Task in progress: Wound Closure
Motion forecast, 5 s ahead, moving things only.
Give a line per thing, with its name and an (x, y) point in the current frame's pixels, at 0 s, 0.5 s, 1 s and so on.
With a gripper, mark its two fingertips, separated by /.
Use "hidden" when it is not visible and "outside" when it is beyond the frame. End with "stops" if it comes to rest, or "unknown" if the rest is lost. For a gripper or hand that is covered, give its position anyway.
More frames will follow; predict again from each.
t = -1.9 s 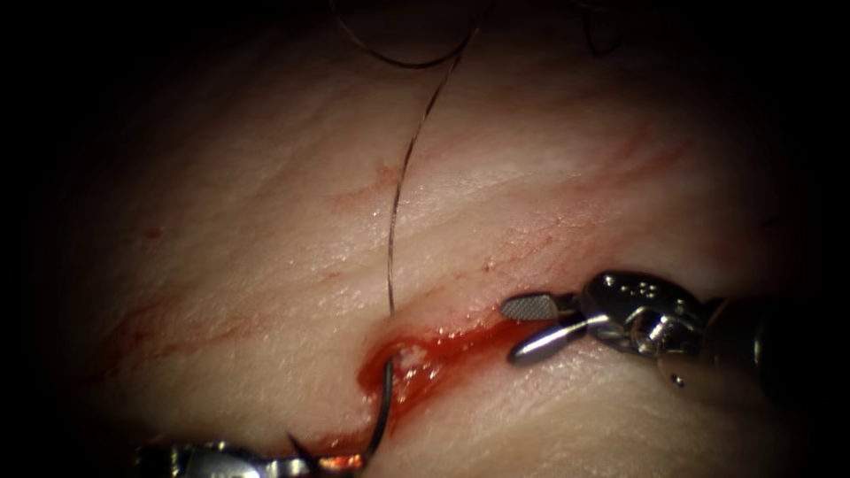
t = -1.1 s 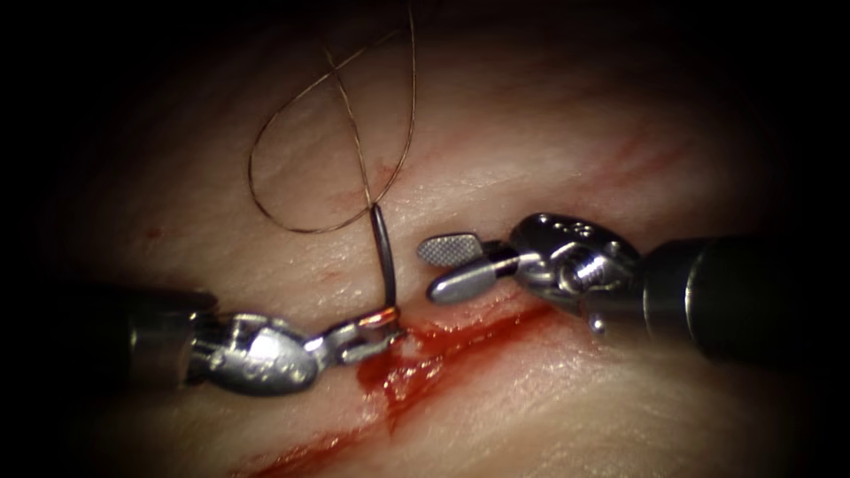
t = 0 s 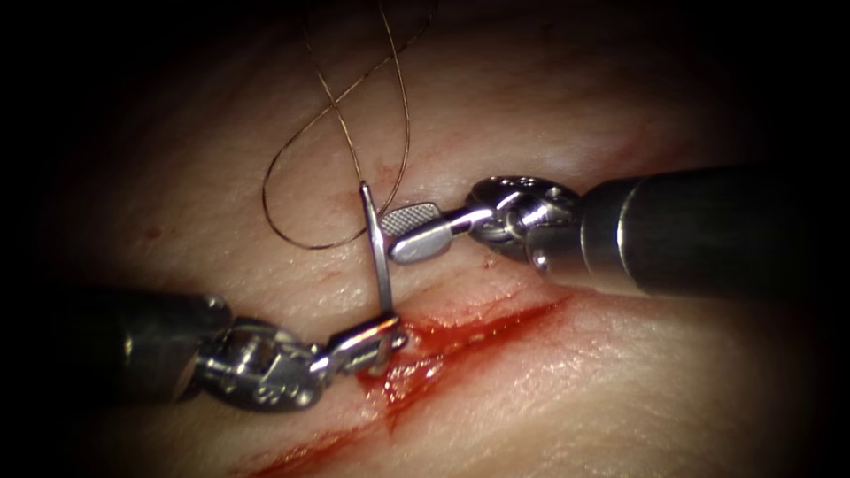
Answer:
curved suture needle: (382, 276) (386, 279) (386, 282) (384, 283) (385, 287) (382, 299) (382, 305) (382, 303) (385, 303) (382, 304) (378, 307)
left gripper: (397, 320)/(406, 339) (404, 320)/(411, 339) (404, 322)/(411, 340) (402, 323)/(410, 341) (403, 328)/(410, 345) (401, 341)/(406, 360) (408, 345)/(415, 364) (411, 343)/(418, 363) stops
right gripper: (381, 223)/(390, 255) (368, 239)/(378, 272) (368, 245)/(379, 276) (389, 256)/(402, 286) (406, 263)/(422, 295) (389, 268)/(405, 301) (383, 272)/(401, 305) (382, 266)/(401, 296) (362, 261)/(378, 290) (352, 263)/(366, 293) (345, 267)/(359, 297)

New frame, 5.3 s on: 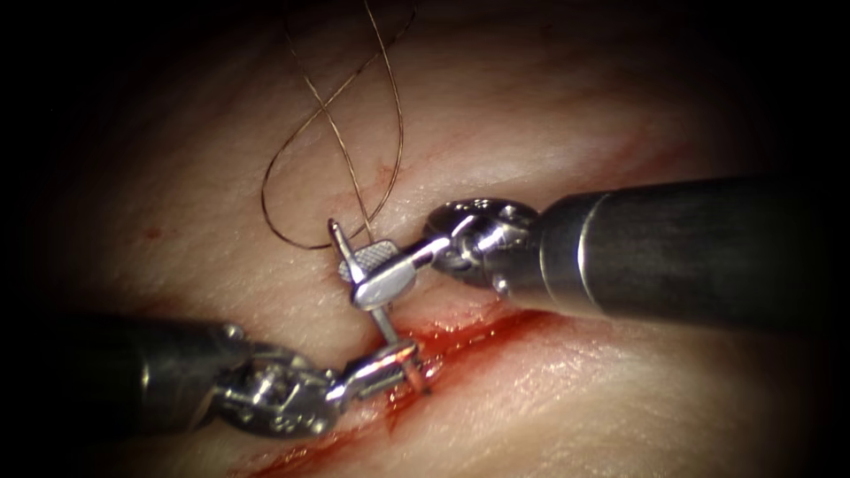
curved suture needle: (376, 308) (378, 309) (384, 311) (404, 315) (424, 320) (428, 327) (416, 323) (404, 307) (399, 294) (395, 293) (393, 306)
brown suture thread: (340, 151) (340, 151) (340, 151) (344, 157) (348, 164) (349, 167) (346, 167) (345, 166) (340, 166) (330, 165) (317, 164)
left gripper: (416, 347)/(421, 366) (417, 347)/(422, 367) (421, 348)/(425, 369) (410, 343)/(416, 373) (400, 339)/(407, 377) (394, 358)/(399, 381) (394, 371)/(394, 377) (394, 356)/(394, 364) (394, 335)/(396, 347) stops
right gripper: (341, 270)/(355, 300) (338, 281)/(350, 307) (345, 295)/(352, 312) (364, 286)/(371, 302) (382, 277)/(390, 291) (386, 272)/(394, 287) (379, 260)/(385, 279) (372, 238)/(376, 263) (367, 228)/(371, 255) (360, 233)/(365, 259) (356, 254)/(362, 280)

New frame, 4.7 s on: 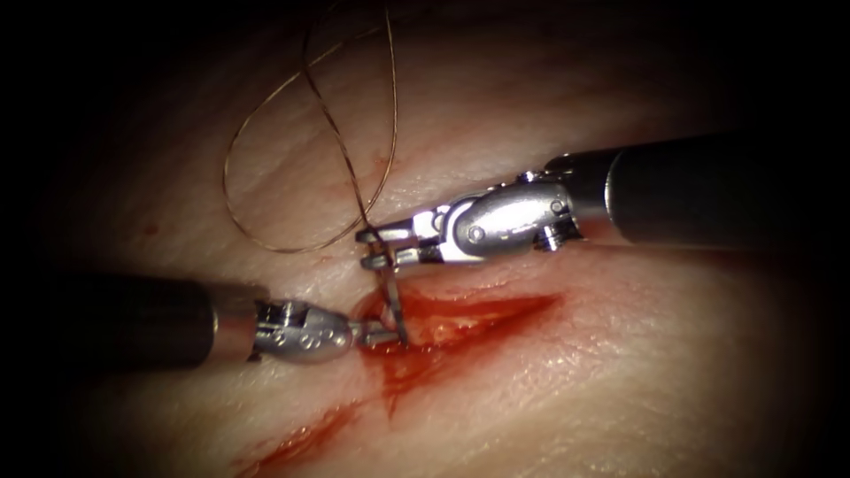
curved suture needle: (393, 295) (393, 313) (392, 307) (395, 305) (398, 303) (400, 313) (400, 311) (401, 310) (404, 309) (405, 306) (403, 302)
brown suture thread: (325, 165) (312, 163) (348, 139) (357, 137) (365, 135) (360, 133) (359, 131) (371, 130) (386, 130) stops
left gripper: (394, 325)/(400, 339) (390, 332)/(394, 344) (386, 343)/(390, 353) (391, 343)/(394, 354) (396, 344)/(398, 355) (395, 344)/(397, 355) (393, 343)/(394, 355) (392, 343)/(393, 356) (388, 372)/(389, 386) (386, 406)/(387, 420) (393, 418)/(393, 432)
right gripper: (357, 236)/(363, 263) (356, 266)/(361, 291) (363, 247)/(368, 274) (364, 242)/(369, 269) (365, 238)/(369, 264) (363, 255)/(367, 282) (366, 253)/(368, 278) (369, 253)/(369, 276) (372, 253)/(372, 274) stops

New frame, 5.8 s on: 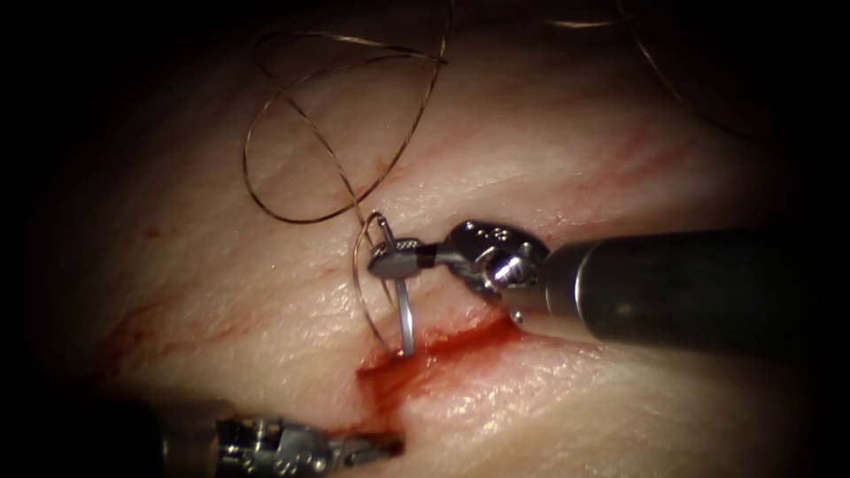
curved suture needle: (401, 295) (404, 298) (406, 301) (412, 315) (415, 323) (418, 328) (414, 343) (409, 361) (401, 358) stops
brown suture thread: (372, 130) (380, 131) (388, 133) (414, 144) (408, 143) (402, 140) (408, 155) (417, 174) (367, 185) (347, 214) (385, 215)
right gripper: (372, 254)/(369, 267) (375, 258)/(372, 270) (377, 262)/(375, 272) (381, 282)/(379, 290) (386, 294)/(384, 301) (389, 299)/(387, 306) (387, 322)/(386, 329) (385, 349)/(384, 357) (373, 343)/(372, 352) (364, 299)/(360, 328) (374, 315)/(373, 348)

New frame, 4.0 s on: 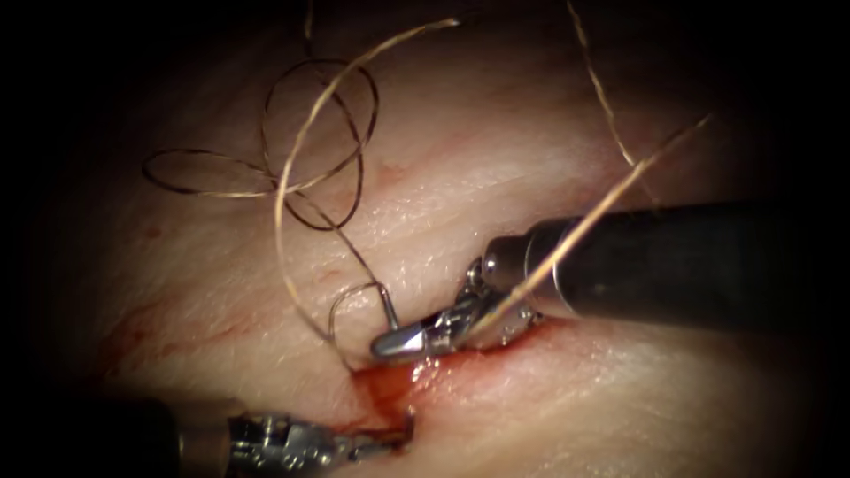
curved suture needle: (401, 358) (399, 363) (402, 358) (402, 358) (402, 362) (404, 369) (407, 372) (408, 372) (408, 372) (404, 372) (406, 393)
brown suture thread: (367, 185) (347, 214) (385, 215) (366, 153) (350, 170) (353, 187) (357, 190) (361, 191) stops
left gripper: (404, 433)/(404, 445) (403, 432)/(403, 444) (405, 430)/(405, 442) (404, 431)/(404, 443) (403, 432)/(403, 444) (402, 433)/(402, 445) (400, 434)/(400, 446) (401, 422)/(404, 460) (414, 406)/(422, 459) (429, 407)/(436, 441) (431, 431)/(435, 447)
right gripper: (373, 343)/(372, 352) (364, 299)/(360, 328) (374, 315)/(373, 348) (385, 306)/(386, 340) (373, 302)/(371, 325) (374, 324)/(371, 337) (391, 297)/(389, 319) (414, 259)/(415, 294) (446, 259)/(453, 302) (468, 273)/(478, 322) (483, 284)/(495, 337)

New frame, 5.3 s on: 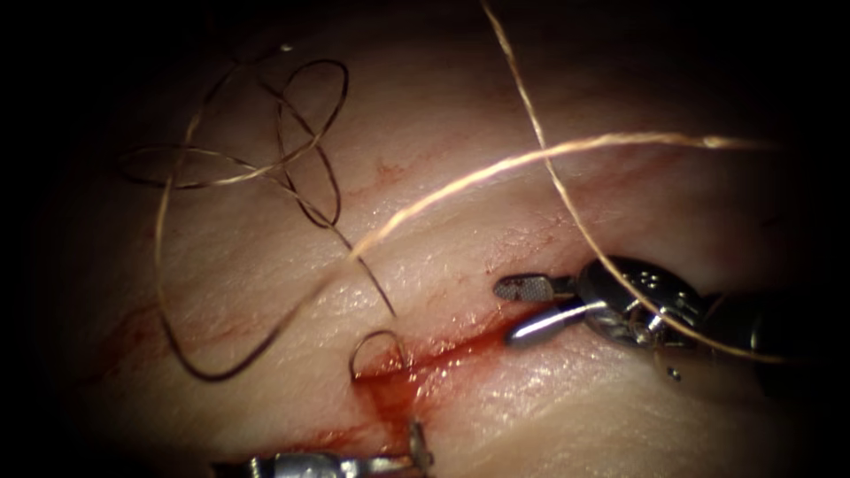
curved suture needle: (414, 422) (434, 463) (445, 365) (276, 64) (178, 68) (149, 88) (162, 92) (193, 119) (202, 166) (142, 152) (122, 153)
brown suture thread: (367, 199) (247, 208) (393, 150) (402, 170) (391, 174) (385, 178) (386, 182) (392, 190) (394, 272) (440, 222) (430, 219)
left gripper: (425, 458)/(428, 471) outside (460, 398)/(464, 433) (287, 69)/(294, 114) (175, 66)/(180, 96) (143, 93)/(147, 114) (165, 92)/(174, 121) (199, 130)/(209, 161) (212, 185)/(222, 216) (147, 159)/(158, 187) (122, 155)/(133, 182)
right gripper: (494, 287)/(507, 340) (522, 316)/(535, 370) (542, 348)/(554, 402) (513, 382)/(526, 439) (440, 364)/(445, 427) (384, 362)/(393, 426) (420, 393)/(418, 406) outside outside (612, 353)/(626, 430) (562, 352)/(574, 432)

